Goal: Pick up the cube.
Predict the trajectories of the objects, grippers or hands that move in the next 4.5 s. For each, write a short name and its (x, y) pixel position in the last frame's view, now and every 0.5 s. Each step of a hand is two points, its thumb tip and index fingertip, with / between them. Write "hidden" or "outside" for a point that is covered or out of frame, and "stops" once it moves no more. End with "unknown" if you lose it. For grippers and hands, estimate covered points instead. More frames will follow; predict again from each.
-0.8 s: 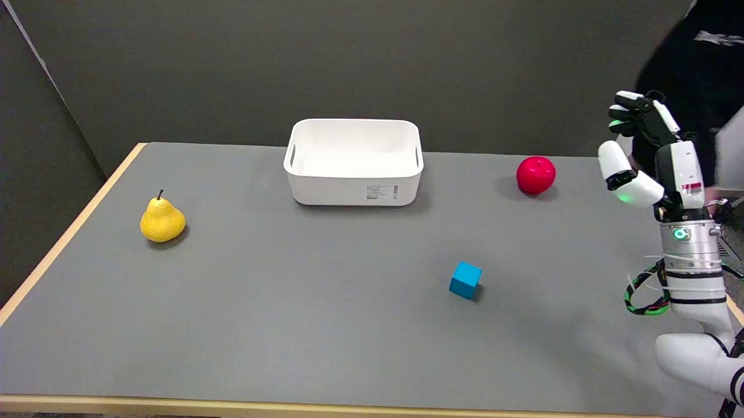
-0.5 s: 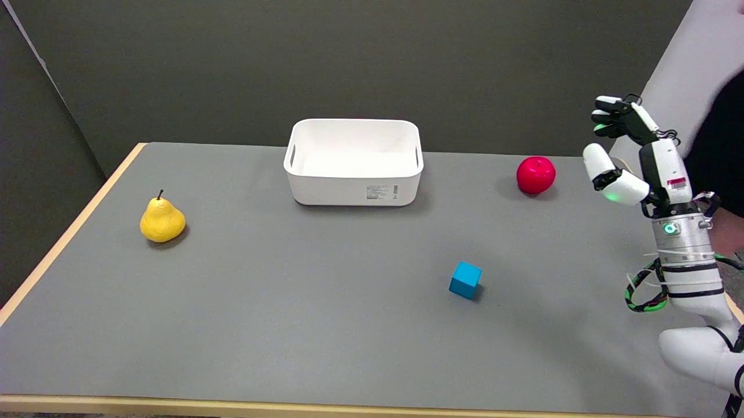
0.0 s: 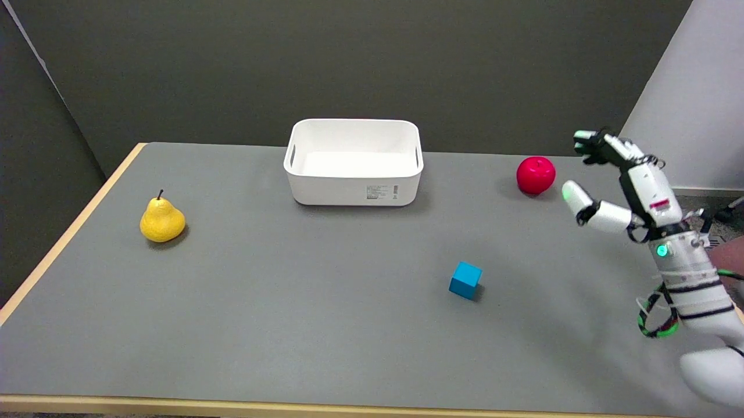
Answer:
blue cube: (466, 280) (466, 280) (466, 280) (466, 280) (466, 280) (465, 278) (465, 278) (463, 269) (470, 242) (477, 215)
white five-fingered robot hand: (567, 183)/(577, 146) (532, 264)/(541, 217) (506, 283)/(512, 232) (480, 303)/(482, 248) (470, 296)/(473, 244) (466, 292)/(470, 244) (460, 290)/(466, 245) (457, 286)/(471, 254) (466, 258)/(477, 228) (475, 231)/(484, 202)

